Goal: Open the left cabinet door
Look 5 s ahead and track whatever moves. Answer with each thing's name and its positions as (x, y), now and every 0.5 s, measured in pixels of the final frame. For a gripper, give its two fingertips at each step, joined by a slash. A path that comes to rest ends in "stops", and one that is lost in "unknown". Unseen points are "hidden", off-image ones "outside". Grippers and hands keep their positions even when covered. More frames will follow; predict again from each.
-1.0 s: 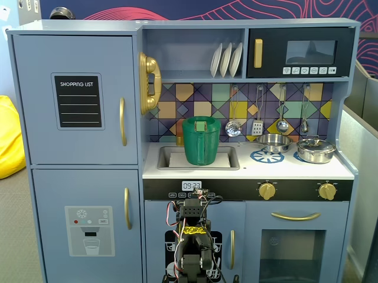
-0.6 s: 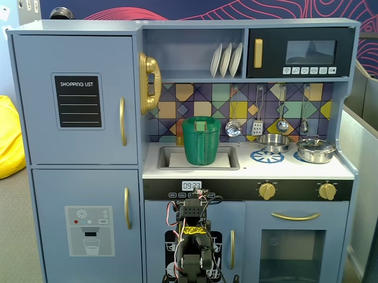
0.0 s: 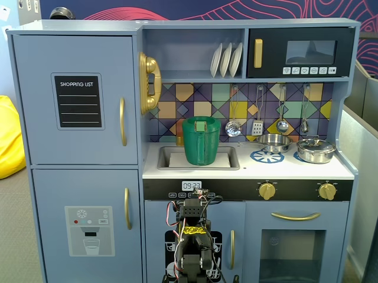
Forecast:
blue cabinet door with shopping list: (78, 99) (78, 99) (78, 99) (78, 99) (78, 99) (73, 105) (72, 106) (74, 105) (71, 106) (67, 108) (63, 110)
gripper: (199, 252)/(198, 252) (182, 222)/(181, 222) (145, 155)/(135, 158) (131, 131)/(118, 135) (119, 128)/(107, 132) (95, 134)/(86, 141) (114, 137)/(106, 143) (151, 136)/(143, 139) (135, 142)/(132, 144) (105, 148)/(104, 148) (141, 154)/(141, 154)

